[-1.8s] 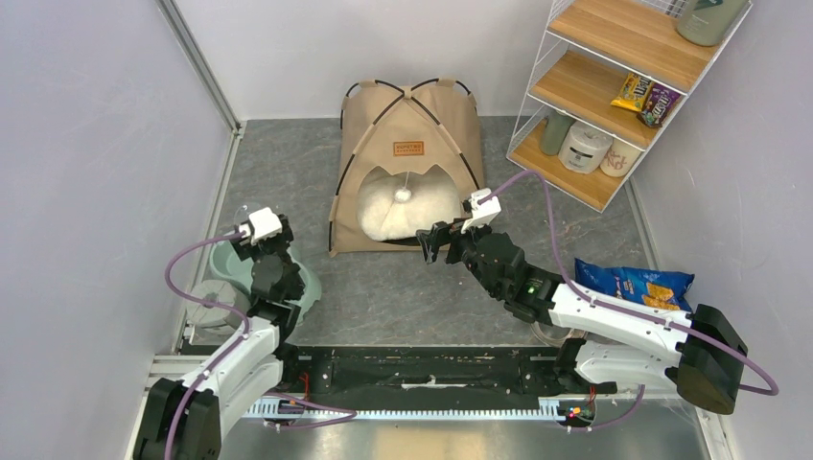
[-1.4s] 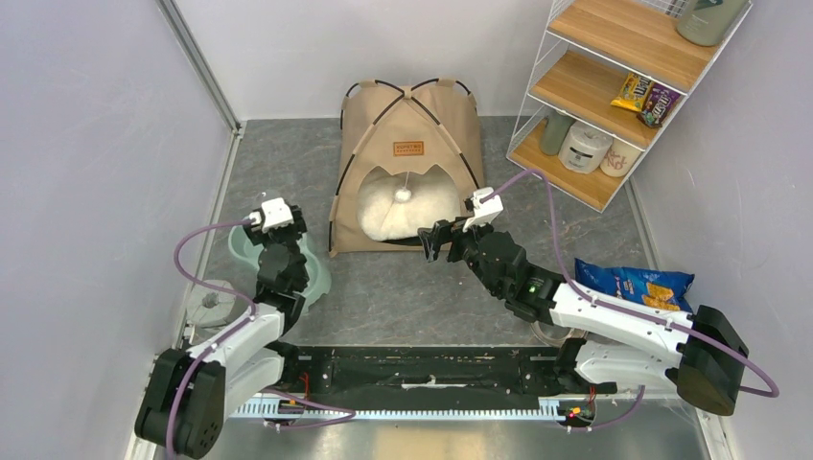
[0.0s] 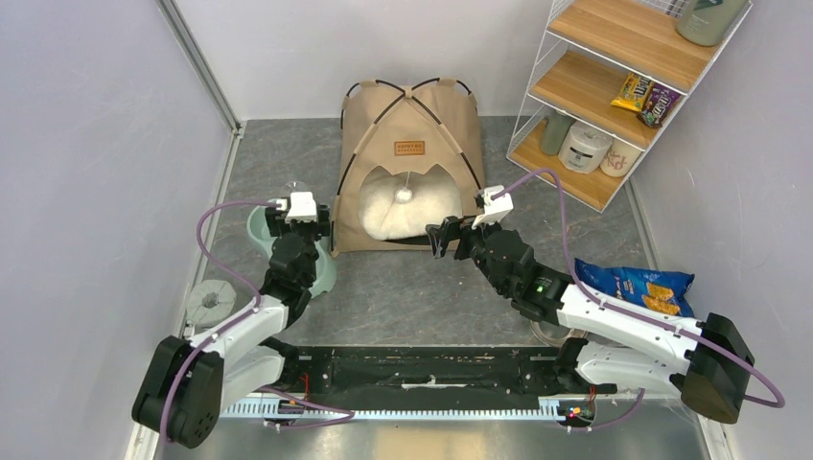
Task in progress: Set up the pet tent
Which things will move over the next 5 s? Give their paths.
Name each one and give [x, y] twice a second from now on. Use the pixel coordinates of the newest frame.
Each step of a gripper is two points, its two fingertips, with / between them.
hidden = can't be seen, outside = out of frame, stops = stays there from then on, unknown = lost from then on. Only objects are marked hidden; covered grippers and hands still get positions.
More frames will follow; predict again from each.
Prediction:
stainless steel pet bowl: [558, 320] [558, 320] [558, 320] [558, 320] [558, 320] [558, 320] [539, 294] [521, 270] [517, 263] stops
robot's left gripper: [283, 203]/[316, 202] [271, 197]/[306, 193] [261, 191]/[298, 184] [264, 178]/[305, 171] [310, 181]/[346, 186] [353, 192]/[380, 201] [393, 202]/[412, 213] [450, 225]/[468, 242] [491, 251]/[512, 274] [506, 250]/[513, 257] [500, 243]/[500, 243]
robot's right gripper: [429, 226]/[462, 217] [432, 228]/[466, 220] [441, 228]/[476, 223] [489, 233]/[523, 244] [533, 275]/[559, 295] [538, 295]/[544, 301] [533, 274]/[533, 274] [523, 248]/[523, 248] [523, 244]/[523, 244] [521, 242]/[521, 242] [511, 227]/[525, 254]

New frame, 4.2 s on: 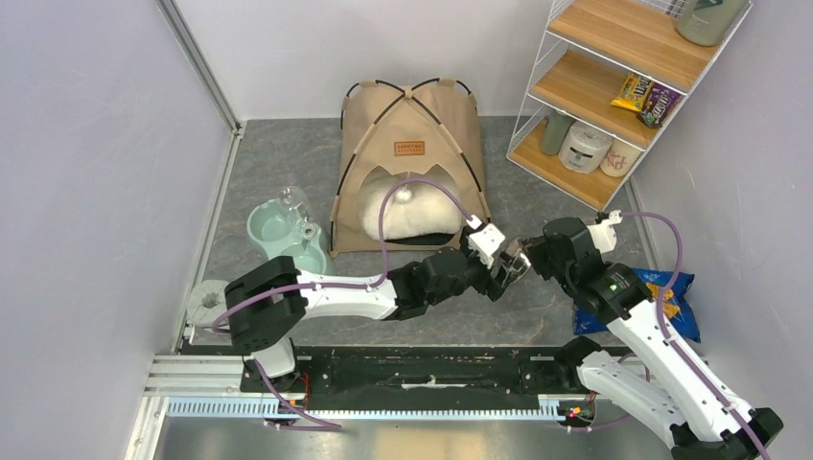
stainless steel pet bowl: [516, 262] [519, 261] [517, 257] [456, 182] [339, 166] [257, 164] [264, 190] [270, 217] stops
robot's left gripper: [495, 249]/[518, 272] [505, 246]/[505, 246] [495, 238]/[495, 238] [434, 173]/[434, 173] [278, 128]/[278, 128] [248, 205]/[248, 205] [254, 226]/[254, 226] [256, 230]/[260, 223] [248, 238]/[261, 218] [226, 225]/[241, 200] [242, 218]/[267, 204]
robot's right gripper: [522, 243]/[522, 243] [517, 237]/[517, 238] [519, 226]/[535, 254] [568, 209]/[582, 236] [556, 207]/[574, 234] [548, 209]/[567, 235] [549, 209]/[569, 234] [549, 210]/[569, 235] [547, 210]/[568, 235] [542, 205]/[572, 228] [555, 202]/[596, 216]

